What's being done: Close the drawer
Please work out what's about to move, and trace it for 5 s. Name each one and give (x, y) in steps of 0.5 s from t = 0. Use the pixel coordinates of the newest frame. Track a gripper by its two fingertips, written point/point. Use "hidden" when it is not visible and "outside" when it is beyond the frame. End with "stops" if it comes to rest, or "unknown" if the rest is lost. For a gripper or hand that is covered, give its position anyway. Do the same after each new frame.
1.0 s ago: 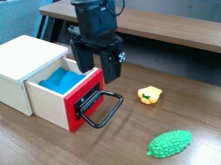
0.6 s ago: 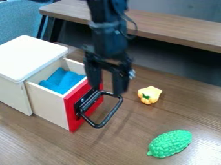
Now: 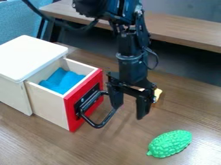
red-fronted wooden drawer with black handle: (68, 94) (67, 94) (66, 93) (65, 93) (59, 90) (52, 87) (43, 84) (35, 81) stops
black robot gripper: (117, 107)/(142, 118) (113, 107)/(137, 118) (102, 106)/(124, 116) (91, 104)/(112, 113) (81, 101)/(102, 110) (73, 99)/(93, 108) (61, 96)/(82, 105) (49, 93)/(70, 102) (51, 93)/(72, 102) (57, 91)/(78, 102) (63, 89)/(84, 102)

